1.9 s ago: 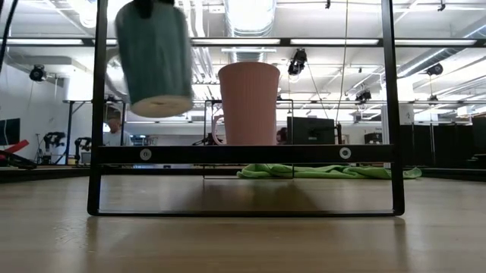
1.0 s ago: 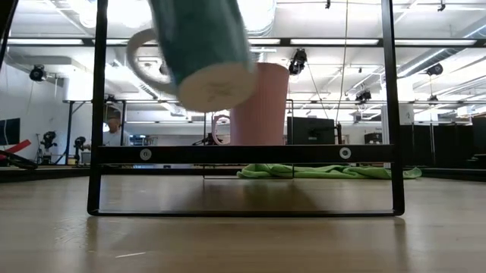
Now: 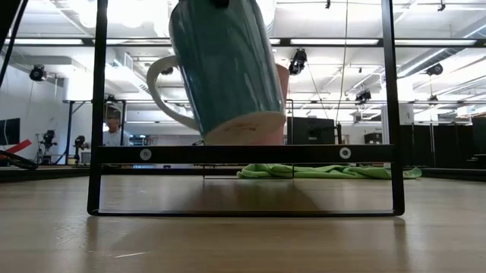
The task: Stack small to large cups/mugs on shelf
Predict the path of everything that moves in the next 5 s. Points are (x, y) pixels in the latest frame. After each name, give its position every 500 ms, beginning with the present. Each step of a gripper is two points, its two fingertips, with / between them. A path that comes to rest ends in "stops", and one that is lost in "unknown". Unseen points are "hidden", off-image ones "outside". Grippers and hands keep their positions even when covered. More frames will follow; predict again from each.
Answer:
teal mug with white handle: (225, 71) (224, 72) (227, 71) (232, 70) (239, 70) (238, 74) stops
robot's left gripper: (225, 2)/(225, 2) (221, 13)/(221, 12) (232, 7)/(232, 4) (236, 6)/(236, 3) (253, 7)/(253, 4) (249, 24)/(251, 8) outside outside outside outside outside

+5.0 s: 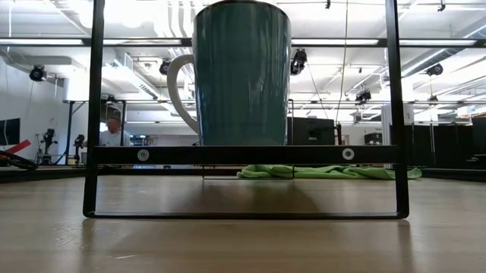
robot's left gripper: outside outside (101, 13)/(101, 13) (103, 33)/(103, 33) (102, 49)/(102, 49) (98, 44)/(98, 44) (99, 52)/(99, 52) (100, 53)/(100, 53) (101, 54)/(101, 54) (101, 53)/(101, 53) (99, 36)/(99, 36)
robot's right gripper: outside outside outside outside (405, 0)/(405, 0) (398, 11)/(398, 11) (393, 29)/(393, 29) (393, 34)/(393, 34) (392, 48)/(392, 48) (392, 46)/(392, 46) (395, 28)/(395, 28)

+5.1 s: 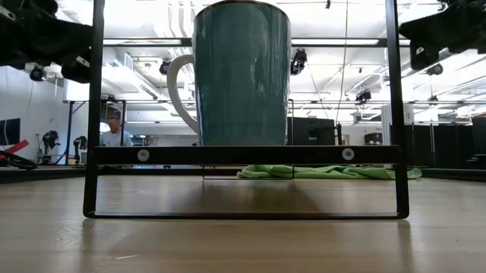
robot's right gripper: (399, 27)/(399, 27) (407, 24)/(407, 24) (401, 41)/(401, 41) stops

